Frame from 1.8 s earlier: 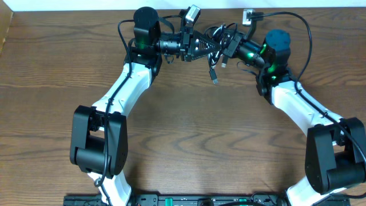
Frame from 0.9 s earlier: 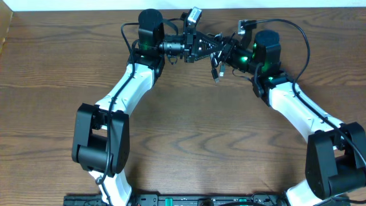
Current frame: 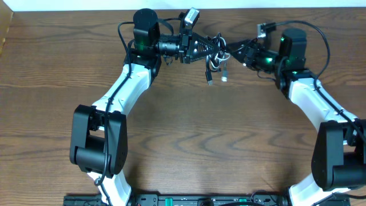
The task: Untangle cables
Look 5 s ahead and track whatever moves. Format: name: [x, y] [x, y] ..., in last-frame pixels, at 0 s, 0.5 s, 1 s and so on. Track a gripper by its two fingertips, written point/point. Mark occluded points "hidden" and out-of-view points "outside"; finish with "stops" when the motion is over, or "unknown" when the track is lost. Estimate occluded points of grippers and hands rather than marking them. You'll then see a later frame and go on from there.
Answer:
black cable: [215, 53] [216, 54] [205, 66] [197, 87] [202, 95] [200, 95] [197, 93] [197, 93] [197, 93] [201, 85] [220, 86]
white cable: [219, 55] [220, 55] [206, 67] [196, 89] [201, 97] [200, 95] [198, 91] [198, 91] [198, 91] [202, 84] [220, 83]
robot's left gripper: [218, 50]/[218, 49] [217, 53]/[217, 53] [211, 60]/[211, 60] [199, 84]/[200, 84] [200, 93]/[212, 95] [181, 87]/[194, 86] [147, 81]/[158, 77] [149, 81]/[160, 78] [151, 81]/[161, 78] [164, 80]/[174, 77] [178, 75]/[188, 73]
robot's right gripper: [226, 47]/[233, 53] [233, 71]/[246, 78] [251, 82]/[266, 86] [274, 65]/[293, 70] [274, 65]/[293, 70] [250, 64]/[266, 65] [203, 85]/[215, 77] [202, 92]/[207, 88] [203, 95]/[207, 92] [207, 84]/[207, 84] [229, 67]/[229, 67]

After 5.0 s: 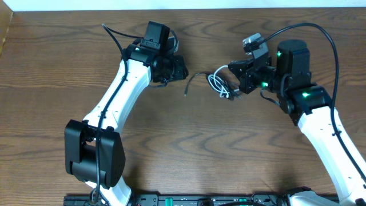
black cable: [220, 86] [211, 106] [209, 110] [209, 110] [209, 110] [210, 111] [213, 112] [216, 93] [212, 86] [206, 86] [199, 87]
white cable: [220, 83] [212, 109] [210, 114] [210, 114] [210, 114] [210, 114] [212, 115] [215, 91] [210, 84] [205, 84] [201, 83]
robot's left gripper: [178, 75]/[188, 73] [194, 78]/[203, 77] [193, 87]/[202, 86] [190, 115]/[200, 115] [195, 122]/[205, 120] [193, 116]/[203, 113] [198, 113]/[199, 113] [209, 83]/[210, 83] [203, 77]/[204, 77] [196, 74]/[197, 74] [196, 76]/[197, 75]
robot's right gripper: [229, 67]/[229, 67] [235, 61]/[235, 61] [244, 57]/[252, 56] [244, 60]/[254, 59] [244, 60]/[255, 60] [244, 60]/[255, 60] [244, 60]/[255, 59] [242, 61]/[255, 60] [226, 65]/[237, 61] [205, 74]/[213, 68] [203, 73]/[203, 73]

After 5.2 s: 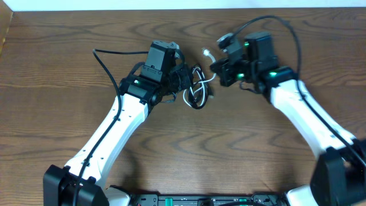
black cable: [197, 88] [193, 81] [193, 69] [198, 67] [201, 72] [199, 70] [198, 67] [195, 65] [191, 62] [191, 59] [192, 58]
white cable: [200, 83] [202, 77] [198, 71] [199, 70] [201, 76] [200, 76] [198, 76] [195, 75] [191, 73] [190, 70] [195, 70]
robot's left gripper: [191, 76]/[192, 76] [186, 70]/[187, 70] [184, 55]/[184, 55] [194, 60]/[195, 60] [198, 66]/[199, 66] [202, 68]/[203, 68] [198, 64]/[199, 64] [184, 54]/[184, 54] [179, 49]/[179, 48] stops
robot's right gripper: [212, 67]/[212, 67] [231, 65]/[231, 65] [210, 84]/[210, 84] [202, 88]/[202, 88] [202, 67]/[202, 67] [195, 62]/[195, 62] [196, 61]/[209, 57] [212, 67]/[228, 66] [196, 76]/[209, 75] [195, 78]/[204, 77] [214, 77]/[215, 77]

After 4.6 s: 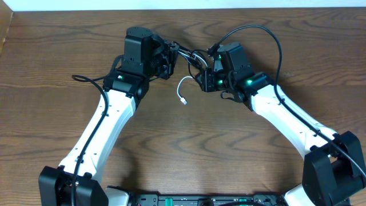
black cable: [191, 59] [192, 58] [193, 58] [195, 62] [198, 66] [198, 67] [196, 64] [197, 64] [199, 65] [201, 66] [205, 68]
white cable: [190, 70] [196, 70] [201, 71] [199, 73] [196, 74] [195, 73] [193, 71] [195, 71] [198, 71] [201, 72] [201, 73]
robot's left gripper: [177, 48]/[177, 47] [177, 48]/[177, 47] [185, 49]/[186, 49] [192, 57]/[193, 57] [196, 59]/[197, 58] [188, 59]/[189, 58] [186, 55]/[186, 55] [186, 55]/[186, 55] [188, 59]/[188, 58] [191, 60]/[191, 59] [191, 60]/[192, 60]
robot's right gripper: [197, 78]/[206, 77] [217, 76]/[217, 76] [226, 69]/[226, 69] [221, 69]/[228, 67] [208, 79]/[218, 72] [217, 82]/[227, 74] [208, 86]/[213, 79] [213, 81]/[213, 81] [214, 69]/[214, 69] [215, 71]/[215, 71] [233, 67]/[233, 67]

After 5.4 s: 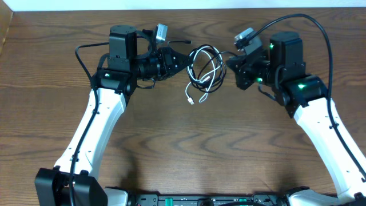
black cable: [206, 67] [199, 69] [193, 69] [186, 67] [183, 65] [190, 62] [189, 60] [186, 52] [188, 51] [205, 49] [204, 63]
white cable: [202, 73] [197, 77] [191, 76] [184, 75] [181, 74] [191, 71] [190, 69] [190, 61] [191, 58] [208, 57] [209, 68]
robot's left gripper: [191, 60]/[192, 60] [191, 60]/[192, 59] [188, 47]/[188, 47] [192, 45]/[192, 45] [193, 47]/[194, 46] [191, 44]/[191, 44] [183, 37]/[183, 37] [176, 25]/[176, 24] [177, 24]/[177, 23] [182, 49]/[183, 49] [181, 68]/[182, 68]
robot's right gripper: [226, 63]/[226, 63] [198, 71]/[198, 71] [191, 75]/[191, 75] [185, 66]/[185, 66] [179, 72]/[193, 62] [200, 67]/[213, 61] [213, 63]/[227, 60] [197, 73]/[211, 69] [195, 75]/[195, 75] [229, 70]/[229, 70] [237, 67]/[237, 67]

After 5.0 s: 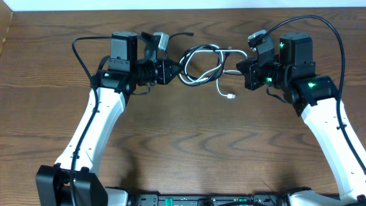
black cable: [204, 63] [200, 70] [232, 73] [226, 72] [230, 71] [230, 73] [219, 72] [209, 74] [204, 80] [199, 86] [195, 84]
white cable: [209, 68] [206, 73] [234, 70] [229, 69] [234, 68] [235, 72] [239, 72] [238, 76] [233, 83] [229, 90] [221, 87]
robot's left gripper: [181, 68]/[182, 68] [174, 74]/[178, 74] [175, 76]/[187, 77] [197, 69]/[209, 69] [222, 74]/[233, 76] [223, 78]/[223, 78] [194, 63]/[195, 63] [167, 65]/[168, 65] [147, 56]/[148, 56] [154, 51]/[155, 51] [162, 27]/[163, 27]
robot's right gripper: [237, 67]/[237, 67] [234, 66]/[234, 66] [239, 64]/[239, 64] [238, 64]/[238, 64] [238, 66]/[238, 66] [245, 66]/[245, 66] [275, 69]/[275, 69] [290, 81]/[290, 81] [304, 86]/[304, 86] [289, 79]/[305, 86] [252, 63]/[264, 61]

